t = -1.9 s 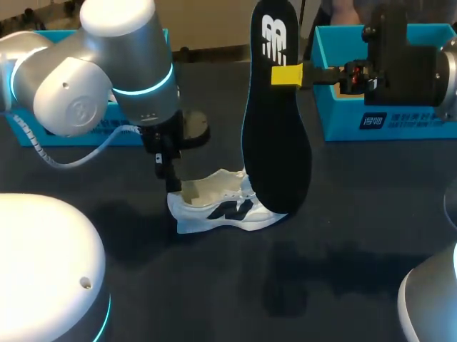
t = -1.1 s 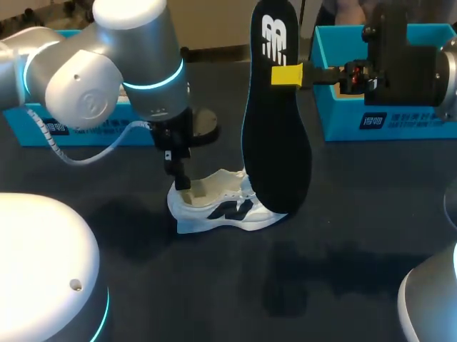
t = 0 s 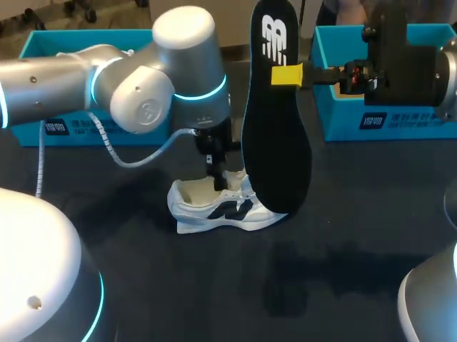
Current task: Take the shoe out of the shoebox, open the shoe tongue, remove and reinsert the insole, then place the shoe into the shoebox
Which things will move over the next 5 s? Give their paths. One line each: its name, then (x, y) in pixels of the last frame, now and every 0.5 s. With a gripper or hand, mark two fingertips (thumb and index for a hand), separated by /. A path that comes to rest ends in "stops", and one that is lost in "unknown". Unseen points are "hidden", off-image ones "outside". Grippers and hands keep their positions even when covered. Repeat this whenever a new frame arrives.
white sneaker: (228, 202) (228, 202) (228, 202) (222, 191) (224, 190) (225, 189) (227, 187) (240, 197) (245, 198) (244, 204) (244, 204)
robot's left gripper: (222, 163)/(224, 191) (223, 171)/(224, 198) (222, 184)/(222, 191) (217, 176)/(217, 177) (222, 170)/(221, 171) (224, 169)/(222, 169) (231, 171)/(230, 171) (244, 182)/(243, 182) (252, 184)/(251, 184) (254, 193)/(252, 192) (270, 190)/(253, 186)

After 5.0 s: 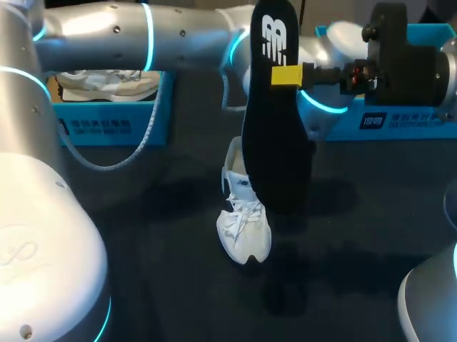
black and blue insole: (276, 111) (276, 111) (276, 111) (276, 111) (279, 98) (281, 84) (288, 79) (296, 83) (298, 83) (302, 90) (295, 92)
hand on the right: outside outside outside outside outside outside outside (251, 44)/(253, 53) (249, 53)/(250, 62) (249, 54)/(250, 63) (243, 54)/(245, 64)
robot's left gripper: (270, 190)/(253, 186) (284, 163)/(247, 161) (286, 116)/(246, 123) (272, 76)/(231, 89) (270, 66)/(233, 84) (266, 62)/(233, 88) (250, 47)/(228, 80) (236, 40)/(226, 78) (226, 50)/(221, 88) (231, 54)/(227, 91) (248, 59)/(243, 97)
robot's right gripper: (272, 77)/(272, 78) (272, 77)/(272, 78) (272, 77)/(272, 78) (272, 77)/(272, 78) (272, 77)/(272, 78) (286, 35)/(286, 36) (287, 39)/(287, 40) (296, 42)/(296, 43) (296, 42)/(296, 43) (300, 55)/(300, 56) (290, 59)/(290, 60)

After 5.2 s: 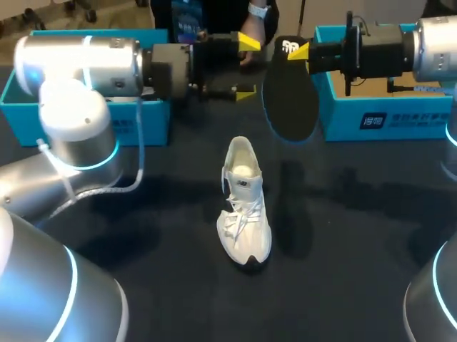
black and blue insole: (290, 91) (292, 80) (295, 68) (291, 68) (284, 73) (274, 82) (270, 81) (265, 82) (261, 83) (260, 78) (260, 78)
hand on the right: (240, 54)/(242, 65) (259, 48)/(261, 59) (278, 41)/(280, 53) (279, 42)/(281, 54) (280, 42)/(283, 53) (281, 41)/(284, 52) outside outside outside outside outside
robot's left gripper: (259, 49)/(255, 88) (274, 47)/(269, 85) (273, 51)/(267, 89) (272, 50)/(267, 88) (274, 52)/(268, 89) (275, 58)/(271, 87) (274, 74)/(273, 77) (273, 80)/(273, 83) (264, 77)/(264, 79) (266, 73)/(266, 75) (266, 73)/(265, 75)
robot's right gripper: (288, 59)/(288, 60) (283, 53)/(283, 54) (293, 41)/(293, 42) (285, 37)/(286, 38) (281, 44)/(281, 45) (272, 53)/(272, 54) (267, 55)/(267, 57) (273, 45)/(273, 62) (294, 45)/(294, 80) (314, 52)/(314, 87) (316, 53)/(315, 88)

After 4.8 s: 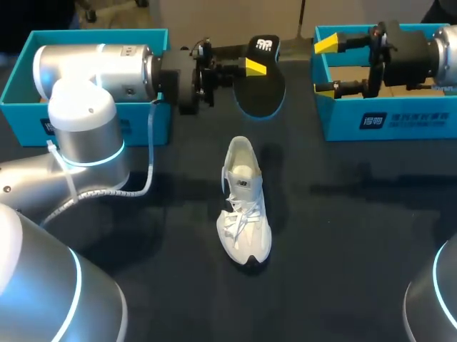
black and blue insole: (260, 78) (260, 78) (260, 78) (253, 75) (250, 68) (248, 64) (248, 73) (248, 87) (253, 101) (258, 102) (261, 100)
hand on the left: outside outside outside outside outside (78, 10)/(72, 16) (118, 20)/(111, 29) (116, 19)/(109, 27) outside outside outside
robot's left gripper: (266, 73)/(265, 75) (266, 73)/(265, 75) (266, 73)/(266, 75) (259, 76)/(259, 79) (255, 70)/(255, 73) (253, 67)/(253, 69) (253, 72)/(253, 73) (254, 82)/(254, 81) (259, 86)/(259, 84) (261, 87)/(260, 85) (265, 82)/(265, 80)
robot's right gripper: (314, 53)/(314, 87) (331, 57)/(328, 92) (340, 58)/(338, 92) stops

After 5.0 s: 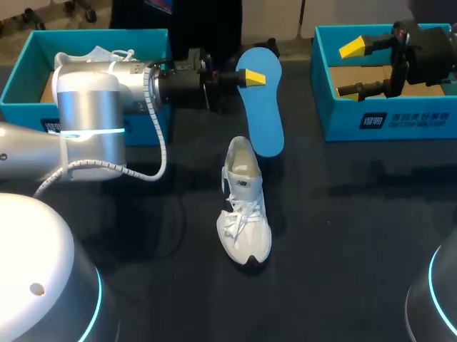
hand on the right: outside outside outside outside outside (260, 47)/(270, 56) (195, 47)/(205, 56) (159, 36)/(169, 43) (156, 21)/(163, 28) outside outside
robot's right gripper: (340, 58)/(337, 92) (322, 61)/(328, 91) (300, 49)/(320, 80) (298, 49)/(322, 76) (282, 43)/(319, 59) (266, 36)/(312, 44) (263, 37)/(313, 35) (250, 49)/(299, 44) (244, 53)/(293, 44) (243, 52)/(293, 43) (242, 49)/(291, 41)

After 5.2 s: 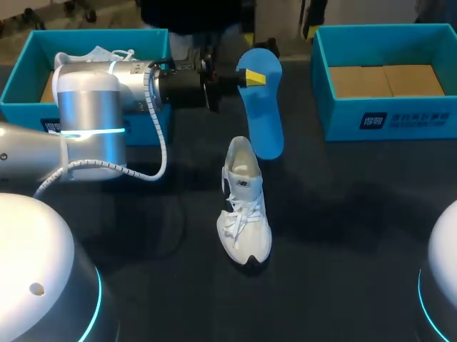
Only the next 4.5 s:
black and blue insole: (261, 100) (261, 100) (261, 100) (261, 100) (261, 100) (261, 100) (261, 100) (261, 101) (261, 98) (263, 84)
hand on the left: outside outside outside (202, 19)/(193, 26) (191, 29)/(186, 42) (183, 40)/(182, 57) (185, 45)/(183, 60) stops
robot's left gripper: (265, 82)/(265, 80) (265, 82)/(265, 80) (265, 82)/(265, 80) (265, 82)/(265, 80) (265, 82)/(265, 80) (265, 82)/(265, 80) (265, 82)/(265, 80) (265, 82)/(265, 80) (265, 82)/(264, 80) (267, 70)/(267, 69)
robot's right gripper: (253, 44)/(302, 39) (277, 43)/(323, 46) (291, 42)/(330, 54) (300, 43)/(333, 60) (313, 59)/(335, 80) (317, 60)/(328, 85) (322, 66)/(325, 92) stops

